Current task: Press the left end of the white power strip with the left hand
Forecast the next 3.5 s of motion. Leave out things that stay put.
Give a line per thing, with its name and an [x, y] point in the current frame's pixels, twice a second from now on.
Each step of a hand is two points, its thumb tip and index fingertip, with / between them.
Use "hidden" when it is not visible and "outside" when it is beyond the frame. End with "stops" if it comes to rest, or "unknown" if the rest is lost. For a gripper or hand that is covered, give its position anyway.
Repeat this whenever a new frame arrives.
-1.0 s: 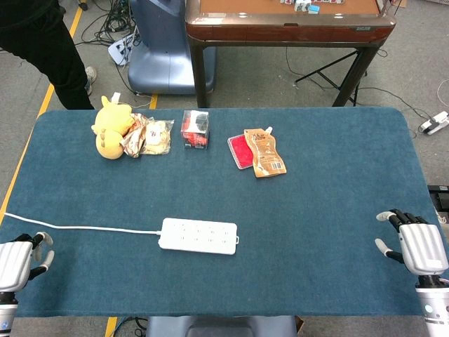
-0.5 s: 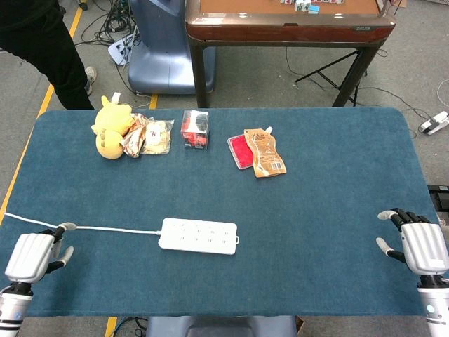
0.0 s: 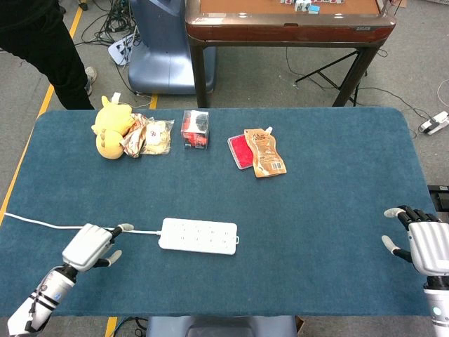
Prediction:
left robot hand: [121, 251]/[133, 227] [148, 260]/[163, 237] [153, 255]/[169, 235] [154, 251]/[170, 234] [155, 250]/[171, 233] [155, 249]/[171, 232] [154, 246]/[169, 228] [129, 234]/[142, 212]

